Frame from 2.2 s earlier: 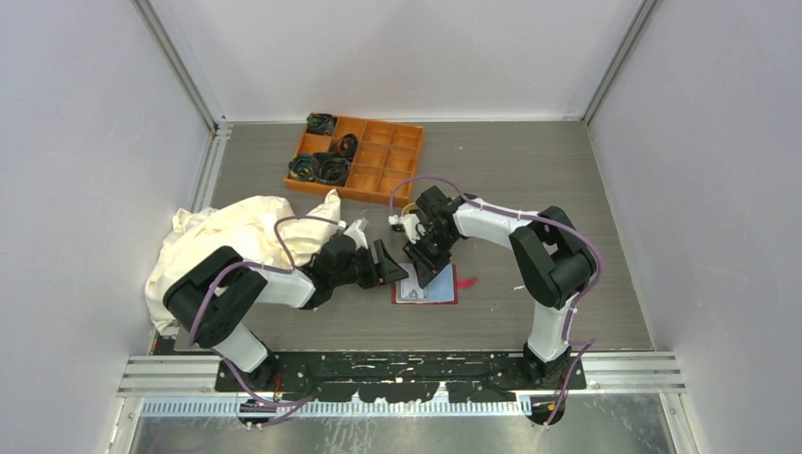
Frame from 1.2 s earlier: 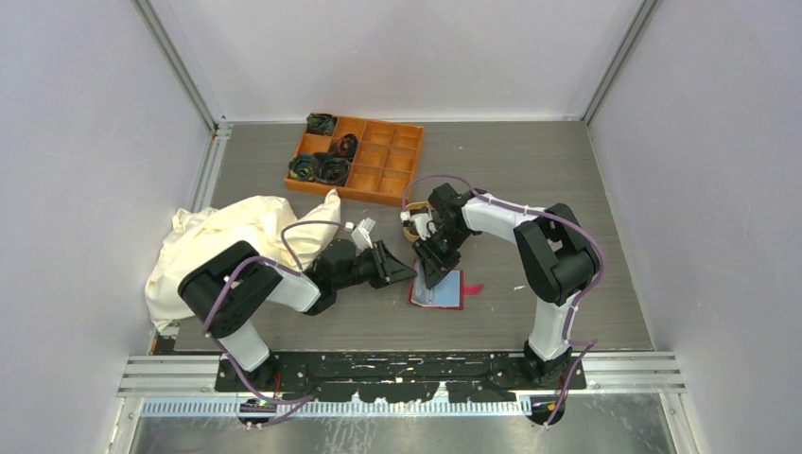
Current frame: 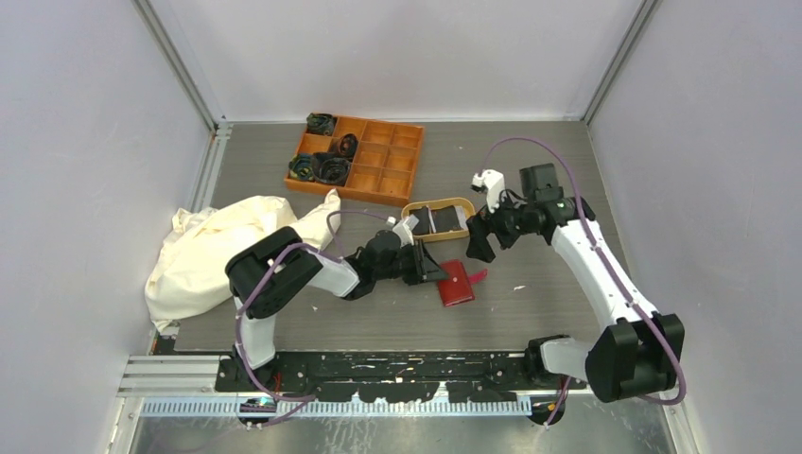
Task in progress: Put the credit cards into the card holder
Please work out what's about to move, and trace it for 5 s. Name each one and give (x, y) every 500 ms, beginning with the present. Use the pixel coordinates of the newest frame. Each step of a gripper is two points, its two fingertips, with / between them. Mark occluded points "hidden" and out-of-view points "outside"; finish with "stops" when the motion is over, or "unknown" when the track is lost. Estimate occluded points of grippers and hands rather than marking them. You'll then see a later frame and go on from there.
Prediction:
robot's right gripper: (468, 253)/(488, 231) (479, 264)/(491, 256) (483, 273)/(490, 269) (480, 270)/(480, 270) (447, 261)/(447, 261) (450, 263)/(454, 252) (451, 271)/(452, 255) (452, 261)/(454, 249) (447, 258)/(449, 249) stops

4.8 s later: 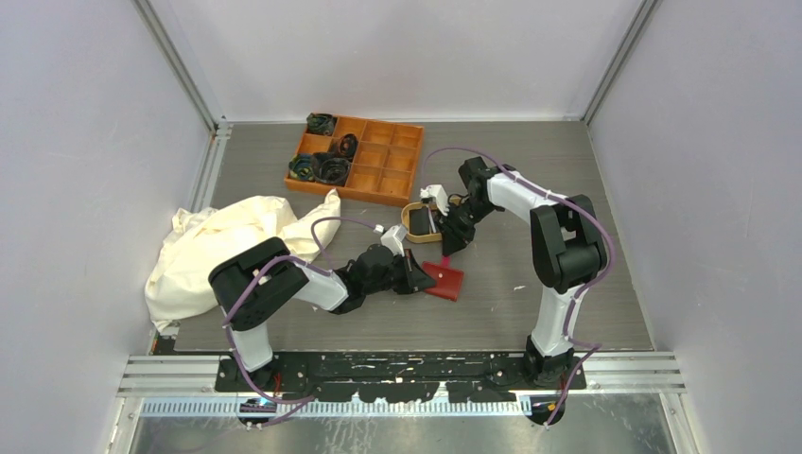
robot's left gripper: (434, 281)/(435, 281) (434, 281)/(435, 281) (434, 281)/(435, 281) (434, 281)/(435, 281) (434, 282)/(435, 281) (434, 282)/(434, 282) (434, 282)/(434, 282) (433, 283)/(434, 282) (432, 283)/(433, 283) (426, 288)/(427, 288) (417, 287)/(417, 287)
robot's right gripper: (444, 254)/(445, 251) (445, 253)/(446, 251) (446, 254)/(446, 253) (445, 261)/(445, 261) (441, 272)/(441, 272) (438, 273)/(438, 273) (439, 275)/(439, 275) (439, 277)/(439, 277) (439, 277)/(439, 277) (437, 281)/(437, 281) (436, 285)/(436, 283)

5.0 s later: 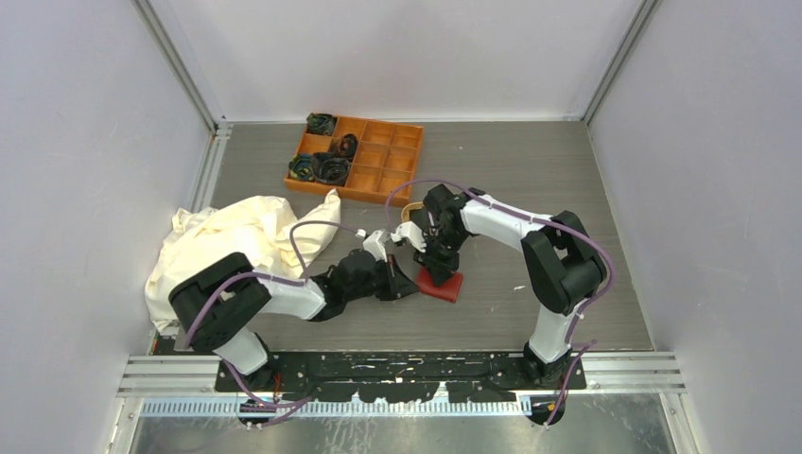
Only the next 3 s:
robot's left gripper: (417, 286)/(417, 286) (409, 282)/(410, 282) (403, 290)/(404, 290) (401, 290)/(402, 290) (377, 270)/(394, 273) (313, 220)/(341, 230) (294, 236)/(325, 249)
robot's right gripper: (436, 286)/(436, 283) (439, 279)/(439, 272) (441, 279)/(441, 276) (442, 277)/(442, 275) (463, 235)/(482, 205) (499, 175)/(534, 159) (508, 161)/(544, 163)

